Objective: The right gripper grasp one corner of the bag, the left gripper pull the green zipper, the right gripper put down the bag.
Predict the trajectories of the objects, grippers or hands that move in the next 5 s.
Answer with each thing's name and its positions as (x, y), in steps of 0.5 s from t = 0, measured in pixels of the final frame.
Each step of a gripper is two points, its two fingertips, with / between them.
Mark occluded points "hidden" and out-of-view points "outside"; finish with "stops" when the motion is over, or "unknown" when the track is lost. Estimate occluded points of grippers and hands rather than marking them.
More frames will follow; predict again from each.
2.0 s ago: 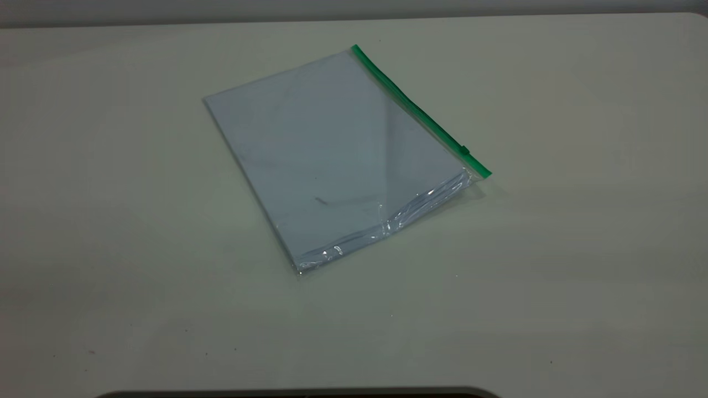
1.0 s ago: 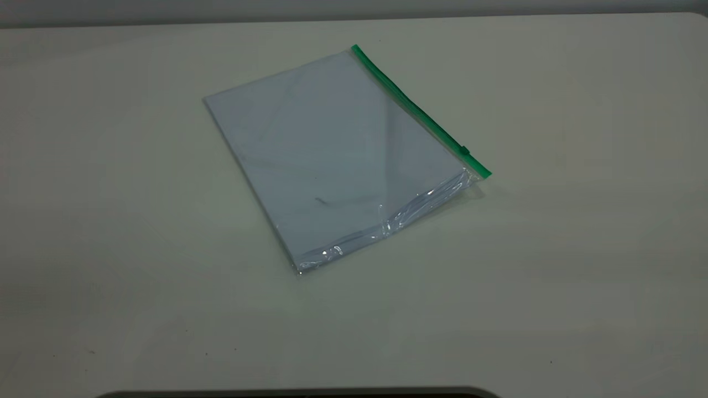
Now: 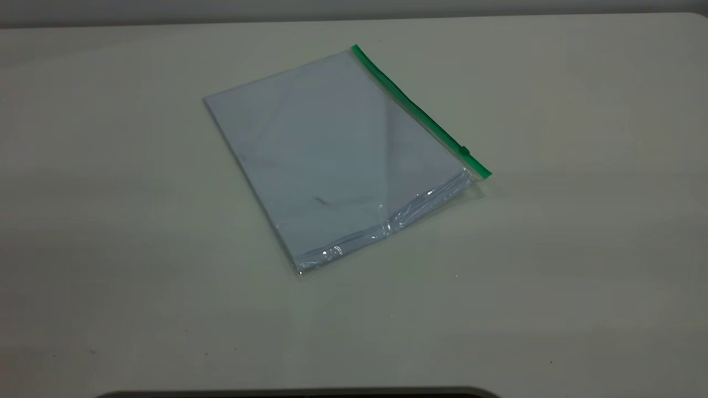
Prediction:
clear plastic bag with green zipper: (337, 155) (337, 155) (337, 155) (337, 155) (337, 155) (337, 155) (337, 155) (336, 153) (351, 137) (366, 120) (341, 147)
robot's right gripper: outside outside (602, 79)/(636, 97) (523, 140)/(549, 159) (489, 174)/(512, 191) (454, 178)/(478, 192) (449, 175)/(468, 187) (453, 178)/(455, 179) (467, 198)/(469, 198) (465, 51)/(467, 51) (423, 78)/(425, 77)

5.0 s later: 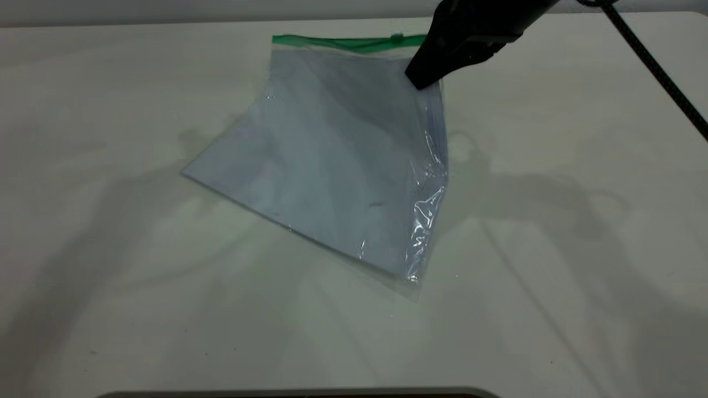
clear plastic bag with green zipper: (338, 149) (333, 143) (333, 143) (333, 143) (334, 144) (336, 143) (352, 139) (361, 132) (364, 130) stops
robot's left gripper: outside outside outside/(414, 10) outside/(415, 6) (408, 7)/(417, 22) (410, 11)/(414, 18) (409, 9)/(411, 12) (392, 6)/(394, 9) outside outside outside
robot's right gripper: (423, 75)/(425, 74) (421, 61)/(423, 60) (420, 62)/(421, 61) (419, 62)/(421, 61) (420, 62)/(422, 61) (421, 59)/(422, 58) (439, 47)/(441, 46) (452, 33)/(453, 32) stops

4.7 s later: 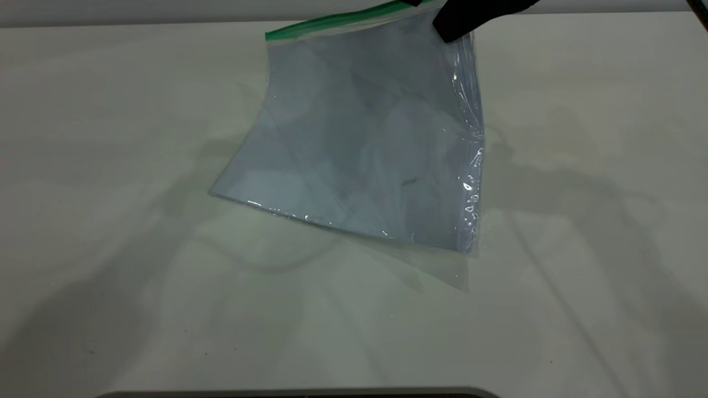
clear plastic bag with green zipper: (365, 126) (365, 128) (368, 127) (387, 116) (415, 104) (430, 97) (428, 93) (414, 105) (395, 127) (377, 149) (373, 156)
robot's left gripper: outside outside outside outside outside (338, 21)/(339, 23) (285, 51)/(286, 53) (251, 65)/(252, 67) outside outside outside
robot's right gripper: (451, 29)/(452, 28) (449, 31)/(450, 30) (449, 31)/(450, 30) outside outside outside outside outside outside (459, 22)/(469, 17) outside

